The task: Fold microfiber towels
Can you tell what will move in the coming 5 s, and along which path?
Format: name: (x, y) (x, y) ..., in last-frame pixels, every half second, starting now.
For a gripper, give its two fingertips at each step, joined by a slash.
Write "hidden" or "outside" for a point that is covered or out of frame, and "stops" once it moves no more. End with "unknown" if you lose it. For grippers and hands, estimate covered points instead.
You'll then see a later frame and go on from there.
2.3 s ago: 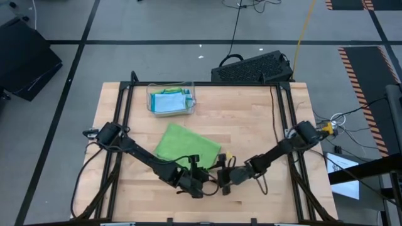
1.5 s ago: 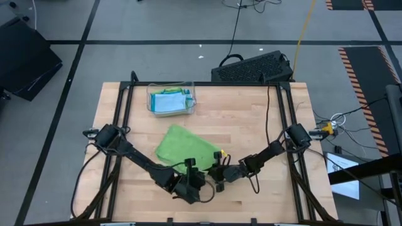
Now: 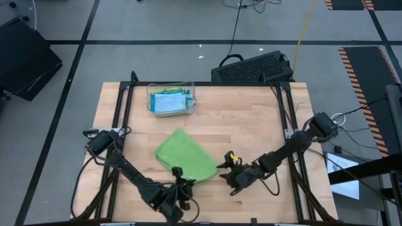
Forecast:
green microfiber towel: (187, 157) (185, 159) (185, 160) (185, 160) (197, 161) (211, 154) (215, 142) (213, 158) (208, 170) (206, 168) (206, 166)
robot's left gripper: (196, 180)/(196, 180) (193, 180)/(193, 180) (192, 178)/(192, 179) (192, 177)/(192, 177) (195, 170)/(195, 171) (212, 155)/(212, 155) (212, 139)/(212, 139) (207, 171)/(207, 172) (194, 193)/(194, 193) (192, 164)/(193, 164) (190, 156)/(190, 156)
robot's right gripper: (219, 175)/(217, 167) (216, 181)/(214, 173) (213, 179)/(212, 170) (214, 176)/(213, 171) (221, 174)/(221, 174) (235, 152)/(235, 152) (245, 131)/(245, 131) (237, 172)/(236, 172) (227, 190)/(227, 189) (219, 159)/(219, 159) (220, 155)/(220, 155)

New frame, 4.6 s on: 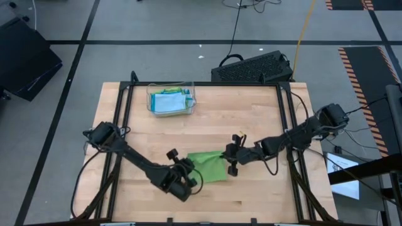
robot's left gripper: (192, 161)/(192, 161) (190, 155)/(191, 156) (190, 154)/(190, 154) (184, 146)/(189, 152) (193, 148)/(196, 152) (181, 149)/(183, 150) (181, 155)/(182, 156) (195, 164)/(196, 167) (200, 165)/(202, 173) (199, 163)/(201, 168) (190, 157)/(192, 160)
robot's right gripper: (219, 156)/(219, 156) (219, 153)/(219, 153) (219, 152)/(219, 149) (218, 150)/(220, 143) (209, 151)/(210, 147) (207, 153)/(208, 151) (205, 154)/(205, 152) (213, 157)/(213, 154) (225, 164)/(225, 161) (218, 164)/(218, 161) (217, 165)/(217, 165)

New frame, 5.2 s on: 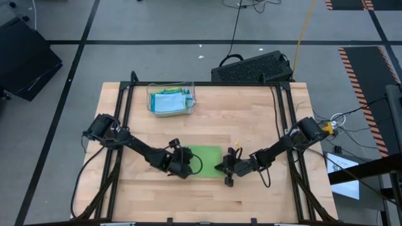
robot's left gripper: (189, 151)/(191, 155) (196, 145)/(197, 149) (197, 160)/(198, 164) (197, 171)/(198, 175) (183, 157)/(186, 161) (181, 159)/(186, 163) (181, 159)/(183, 160) (187, 159)/(188, 159) (189, 147)/(190, 149) (192, 143)/(196, 149) (206, 169)/(207, 178)
robot's right gripper: (216, 168)/(216, 168) (210, 176)/(210, 176) (211, 180)/(211, 180) (215, 172)/(215, 172) (218, 174)/(218, 174) (216, 177)/(216, 177) (210, 183)/(210, 183) (210, 181)/(210, 181) (210, 181)/(210, 181) (213, 181)/(213, 181) (223, 167)/(223, 167)

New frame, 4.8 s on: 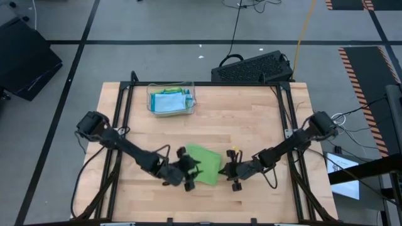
green microfiber towel: (202, 164) (200, 164) (201, 164) (201, 162) (201, 166) (201, 169) (201, 170) (215, 180) (217, 187) (215, 182) (214, 166)
robot's left gripper: (201, 162)/(203, 170) (214, 177)/(214, 188) (213, 176)/(213, 186) (213, 177)/(213, 178) (211, 183)/(211, 183) (211, 182)/(211, 183) (211, 181)/(211, 182) (215, 179)/(215, 180) (209, 191)/(209, 192) (212, 189)/(212, 189) (203, 148)/(203, 149)
robot's right gripper: (218, 173)/(218, 173) (229, 166)/(229, 166) (229, 167)/(229, 167) (228, 168)/(228, 167) (218, 185)/(217, 174) (219, 176)/(219, 166) (218, 169)/(218, 168) (225, 174)/(225, 174) (233, 191)/(233, 191) (232, 186)/(232, 186) (225, 146)/(225, 146)

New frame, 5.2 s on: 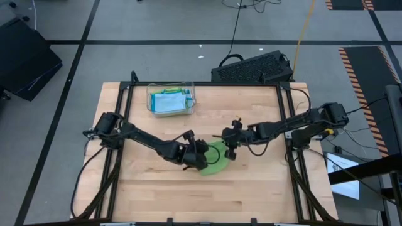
green microfiber towel: (214, 158) (212, 167) (206, 167) (204, 180) (202, 161) (201, 157) (201, 159) stops
robot's left gripper: (203, 146)/(203, 146) (201, 158)/(202, 158) (196, 155)/(196, 155) (201, 174)/(200, 175) (194, 149)/(194, 149) (192, 148)/(192, 149) (192, 155)/(192, 156) (193, 165)/(193, 168) (193, 171)/(193, 177) (195, 165)/(195, 171) (201, 161)/(202, 166)
robot's right gripper: (223, 141)/(223, 141) (220, 149)/(220, 149) (212, 147)/(212, 147) (215, 164)/(215, 164) (214, 143)/(214, 143) (211, 144)/(211, 144) (210, 147)/(210, 147) (212, 156)/(212, 154) (216, 167)/(214, 157) (214, 165)/(211, 155) (213, 164)/(210, 155)

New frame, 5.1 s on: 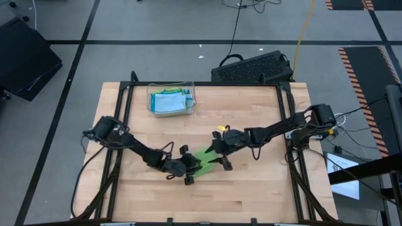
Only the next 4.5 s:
green microfiber towel: (203, 161) (202, 163) (202, 163) (202, 164) (202, 164) (202, 164) (202, 164) (200, 163) (193, 128) (181, 96)
robot's left gripper: (200, 162)/(201, 168) (200, 166)/(201, 171) (197, 165)/(198, 171) (197, 161)/(198, 166) (190, 152)/(195, 158) (190, 153)/(197, 159) (196, 163)/(198, 166) (197, 164)/(197, 164) (186, 128)/(186, 128) (173, 89)/(173, 89)
robot's right gripper: (208, 162)/(206, 154) (206, 166)/(203, 157) (205, 167)/(203, 162) (205, 168)/(205, 165) (207, 168)/(206, 165) (208, 169)/(207, 166) (208, 168)/(207, 165) (209, 167)/(207, 163) (222, 154)/(221, 148) (225, 147)/(225, 141)

